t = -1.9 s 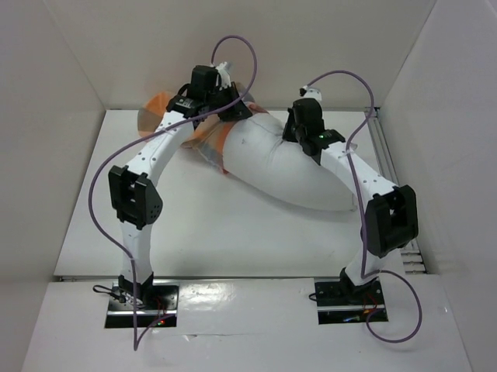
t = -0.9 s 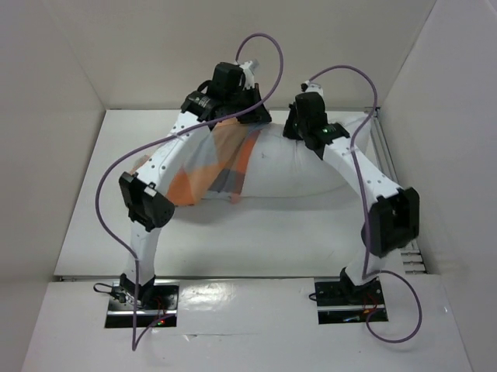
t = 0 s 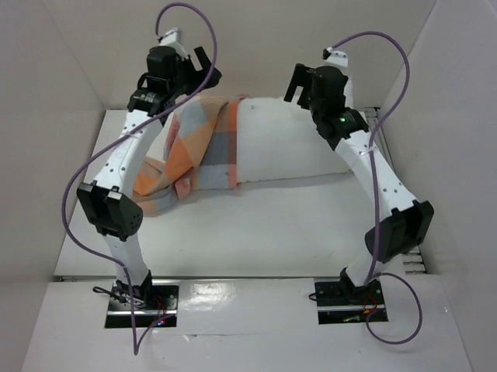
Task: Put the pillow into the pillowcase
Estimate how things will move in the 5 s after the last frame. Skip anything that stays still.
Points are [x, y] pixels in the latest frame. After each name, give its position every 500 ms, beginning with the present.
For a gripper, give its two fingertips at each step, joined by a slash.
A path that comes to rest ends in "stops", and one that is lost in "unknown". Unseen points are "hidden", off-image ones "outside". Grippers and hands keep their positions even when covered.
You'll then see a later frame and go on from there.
white pillow: [268, 143] [264, 123] [265, 122] [266, 122] [266, 124] [265, 124] [264, 124] [264, 124] [264, 124] [257, 124] [233, 154]
orange and grey checked pillowcase: [186, 152] [186, 146] [185, 146] [185, 146] [187, 146] [187, 145] [186, 142] [185, 142] [185, 145] [190, 143] [188, 165]
robot's left gripper: [199, 81]/[221, 74] [211, 109]/[235, 108] [221, 111]/[242, 111] [216, 115]/[221, 115] [224, 116]/[224, 116] [224, 111]/[246, 110] [225, 120]/[240, 121] [218, 123]/[229, 123] [212, 120]/[212, 120] [256, 113]/[256, 113] [264, 138]/[264, 138]
robot's right gripper: [291, 87]/[320, 94] [290, 118]/[317, 121] [293, 115]/[318, 118] [302, 113]/[325, 118] [310, 118]/[310, 118] [308, 119]/[310, 120] [306, 120]/[309, 121] [299, 121]/[323, 125] [304, 121]/[314, 123] [293, 122]/[293, 122] [275, 150]/[275, 150]

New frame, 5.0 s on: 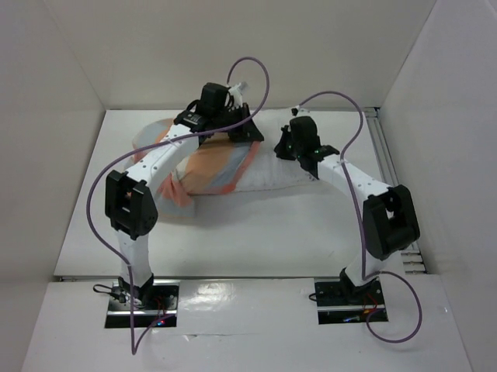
white pillow: [233, 153] [228, 165] [228, 166] [228, 167] [229, 167] [231, 167] [234, 148] [244, 142] [250, 139] stops
orange and grey checked pillowcase: [188, 165] [165, 173] [162, 174] [162, 174] [164, 173] [170, 172] [179, 140] [194, 119] [202, 109] stops
robot's left gripper: [264, 138]/[264, 138] [221, 107]/[233, 105] [197, 112]/[215, 110] [201, 124]/[201, 124] [209, 121]/[209, 121] [223, 119]/[223, 119] [261, 124]/[261, 124] [279, 131]/[287, 130] [200, 150]/[221, 149] [186, 165]/[204, 163] [192, 158]/[210, 156]
robot's right gripper: [275, 150]/[275, 150] [253, 167]/[275, 166] [276, 150]/[304, 153] [279, 160]/[302, 163] [276, 159]/[299, 163] [285, 162]/[302, 166] [281, 155]/[281, 155] [291, 166]/[291, 166] [297, 147]/[320, 154] [300, 127]/[325, 134] [297, 130]/[322, 136]

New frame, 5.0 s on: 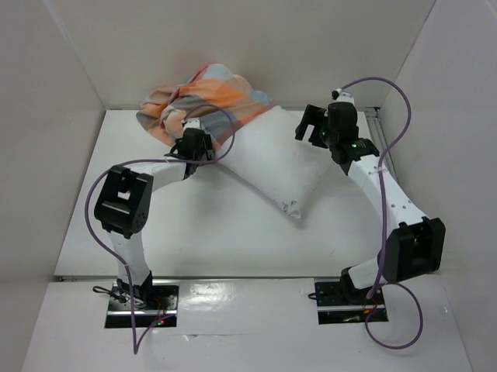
white pillow: [250, 139] [250, 139] [250, 139] [250, 139] [250, 139] [250, 141] [252, 146] [262, 164] [253, 169] [235, 152] [240, 140]
orange and grey checked pillowcase: [202, 109] [202, 109] [202, 109] [202, 109] [202, 109] [199, 111] [194, 131] [191, 170] [189, 166] [161, 140] [170, 137]
robot's left gripper: [192, 158]/[210, 156] [195, 157]/[213, 156] [195, 164]/[213, 163] [198, 162]/[204, 162] [198, 159]/[198, 159] [210, 158]/[210, 158] [256, 157]/[256, 157] [269, 152]/[269, 152] [270, 107]/[270, 107] [227, 106]/[240, 100] [191, 110]/[209, 107]
robot's right gripper: [297, 130]/[322, 136] [295, 131]/[320, 138] [293, 133]/[318, 139] [288, 135]/[313, 140] [286, 138]/[312, 141] [279, 169]/[295, 168] [282, 153]/[282, 153] [303, 143]/[303, 143] [300, 148]/[300, 148] [297, 104]/[319, 114] [343, 95]/[369, 110]

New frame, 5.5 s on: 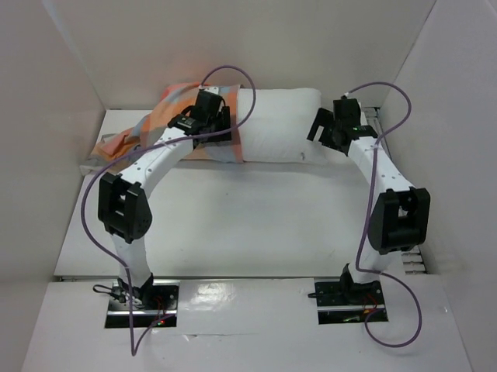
white pillow: [241, 126] [239, 124] [237, 123] [235, 123] [227, 129] [223, 154] [220, 156] [219, 157] [218, 155] [218, 145] [235, 133]
orange and grey checked pillowcase: [175, 130] [175, 129] [175, 129] [176, 130] [182, 136] [177, 164] [175, 164] [174, 164] [173, 160] [180, 144] [211, 118]
robot's left gripper: [210, 136]/[229, 135] [217, 119]/[236, 116] [223, 115]/[244, 114] [234, 120]/[234, 120] [276, 124]/[276, 124] [273, 146]/[278, 146] [221, 89]/[242, 87] [229, 121]/[242, 122] [236, 121]/[236, 121] [284, 117]/[284, 117] [284, 121]/[290, 120]
robot's right gripper: [311, 137]/[335, 146] [301, 135]/[323, 142] [298, 131]/[318, 137] [299, 137]/[302, 137] [281, 133]/[281, 134] [282, 173]/[283, 174] [282, 163]/[306, 166] [282, 163]/[307, 167] [281, 161]/[301, 166] [275, 151]/[276, 151] [281, 161]/[282, 161]

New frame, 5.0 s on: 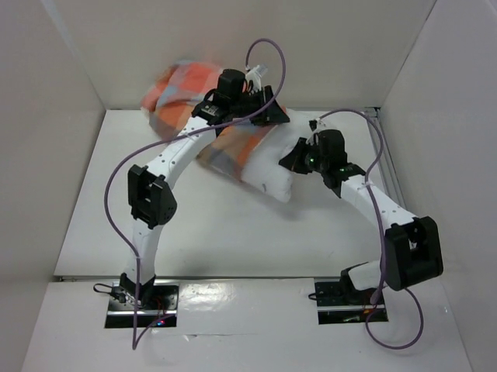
white pillow: [235, 133] [245, 136] [245, 136] [245, 136] [242, 146] [232, 177] [232, 171] [227, 153] [229, 142] [231, 136] [230, 136]
orange and grey checked pillowcase: [211, 118] [217, 125] [217, 126] [217, 126] [216, 140] [210, 184] [195, 170] [191, 145] [193, 134] [196, 126] [196, 126]
robot's left gripper: [284, 121]/[290, 120] [230, 168]/[250, 171] [227, 195]/[247, 198] [243, 176]/[244, 176] [257, 180]/[257, 180] [293, 161]/[293, 161] [273, 135]/[273, 135] [255, 115]/[275, 115] [227, 112]/[240, 113] [227, 138]/[247, 141] [234, 139]/[241, 141]
robot's right gripper: [281, 161]/[282, 161] [298, 148]/[318, 158] [309, 147]/[331, 158] [298, 173]/[319, 182] [286, 169]/[286, 169] [293, 150]/[293, 150] [305, 164]/[306, 164] [287, 142]/[288, 143] [313, 117]/[330, 133] [304, 141]/[326, 151] [293, 147]/[311, 155]

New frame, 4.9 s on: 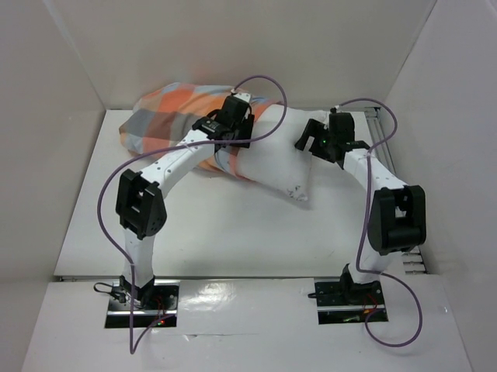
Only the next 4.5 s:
white pillow: [230, 136] [230, 136] [225, 162] [227, 210] [230, 214] [230, 214] [229, 213] [228, 211] [227, 209] [223, 202]
orange and grey checked pillowcase: [196, 126] [195, 126] [205, 166] [202, 219] [204, 224] [204, 224] [202, 223] [200, 221] [198, 219] [196, 211]
robot's left gripper: [232, 139]/[246, 141] [238, 141]/[238, 141] [321, 150]/[321, 150] [293, 140]/[297, 140] [233, 125]/[253, 123] [258, 145]/[258, 145] [265, 109]/[276, 110] [264, 148]/[273, 150] [254, 131]/[254, 131] [261, 105]/[261, 105]
robot's right gripper: [296, 146]/[317, 154] [295, 149]/[304, 153] [285, 137]/[285, 137] [279, 163]/[279, 163] [290, 176]/[290, 176] [291, 177]/[291, 177] [286, 165]/[286, 165] [289, 169]/[289, 169] [289, 170]/[289, 170] [283, 145]/[283, 145]

